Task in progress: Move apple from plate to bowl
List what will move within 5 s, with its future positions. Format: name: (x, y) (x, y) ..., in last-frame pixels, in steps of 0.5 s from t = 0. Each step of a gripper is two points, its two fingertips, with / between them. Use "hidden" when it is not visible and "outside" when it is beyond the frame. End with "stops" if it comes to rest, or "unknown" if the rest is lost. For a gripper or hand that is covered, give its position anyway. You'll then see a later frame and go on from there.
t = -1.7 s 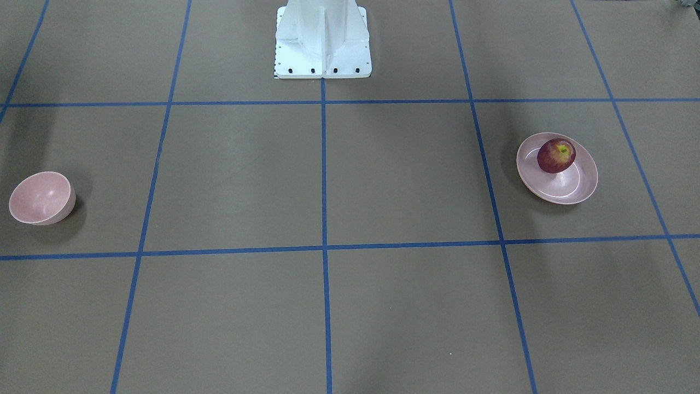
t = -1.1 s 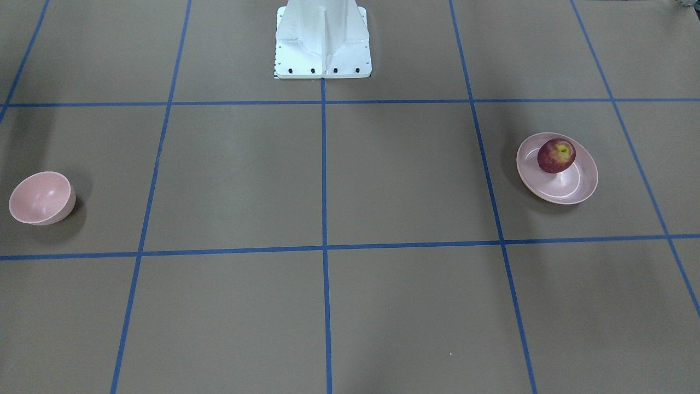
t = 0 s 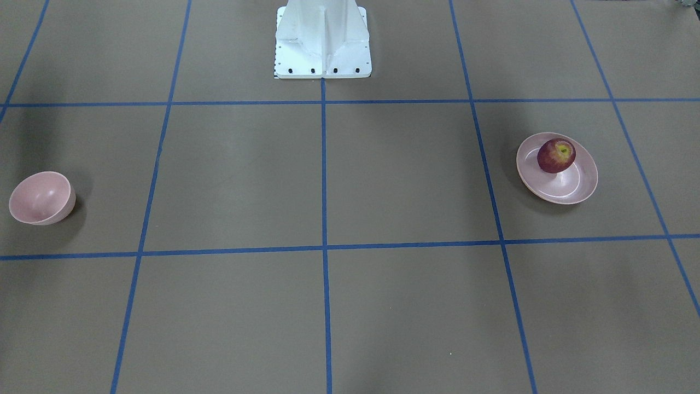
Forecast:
small pink bowl: (43, 198) (43, 198) (43, 198) (43, 198) (51, 199) (72, 201) (93, 203) (109, 203) (120, 203) (134, 203) (159, 201)
robot's left gripper: outside outside outside/(686, 177) (686, 178)/(647, 181) (662, 178)/(624, 180) (623, 173)/(586, 173) (603, 168)/(567, 168) (587, 164)/(552, 164) (581, 161)/(546, 161) (577, 160)/(542, 161) (574, 160)/(539, 160)
robot's right gripper: outside outside (28, 191)/outside (37, 190)/(1, 203) (35, 195)/(28, 198) (48, 201)/(46, 202) (75, 207)/(73, 207) (94, 206)/(93, 206) (100, 205)/(99, 206) (110, 206)/(108, 206) (140, 202)/(138, 202)

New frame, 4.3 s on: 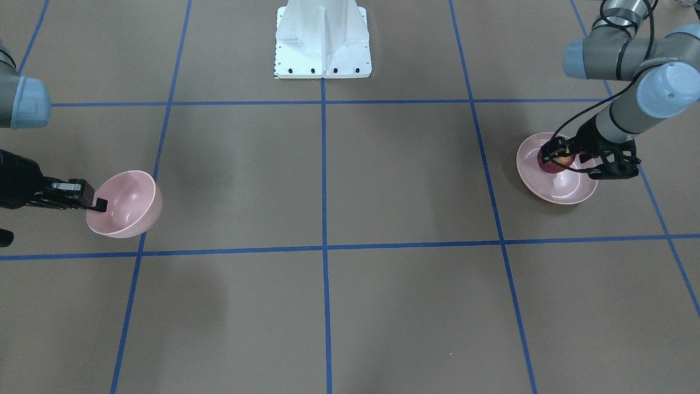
red apple: (557, 155) (557, 155) (556, 155) (548, 144) (536, 139) (519, 144) (509, 148) (487, 149) (464, 150) (399, 167) (344, 183)
small pink bowl: (125, 204) (150, 202) (175, 200) (205, 199) (249, 204) (305, 215) (323, 210) stops
robot's left gripper: (578, 160)/(543, 161) (574, 160)/(540, 160) (571, 160)/(540, 160) (562, 145)/(534, 146) (551, 142)/(521, 144) (533, 148)/(501, 153) (526, 151)/(494, 157) (508, 157)/(476, 165) (467, 148)/(435, 157) (400, 156)/(368, 165) (360, 180)/(328, 190)
robot's right gripper: (106, 206)/(105, 206) (128, 204)/(127, 204) (155, 201)/(153, 201) (186, 199)/(184, 199) (238, 206)/(236, 206) (285, 216)/(283, 216) (301, 208)/(299, 208) (301, 210)/(298, 210) (305, 225)/(273, 227) (239, 244)/(195, 248) (146, 246)/(97, 252)

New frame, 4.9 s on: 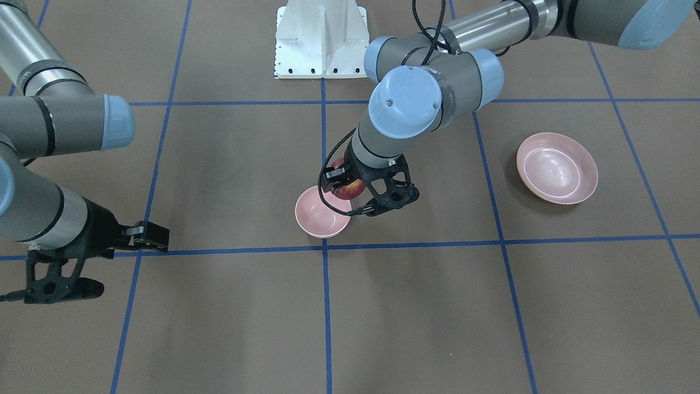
red apple: (347, 181) (337, 190) (328, 200) (320, 208) stops
robot's left gripper: (367, 177)/(335, 187) (343, 189)/(311, 199) (334, 201)/(303, 212) (335, 202)/(304, 212) (351, 207)/(312, 218) (444, 196)/(401, 199) (589, 171)/(540, 169) outside/(686, 169) outside outside outside
robot's right gripper: (169, 246)/(120, 252) (106, 245)/(56, 253) (86, 247)/(35, 252) (72, 245)/(18, 250) (52, 239)/outside outside outside outside outside outside outside

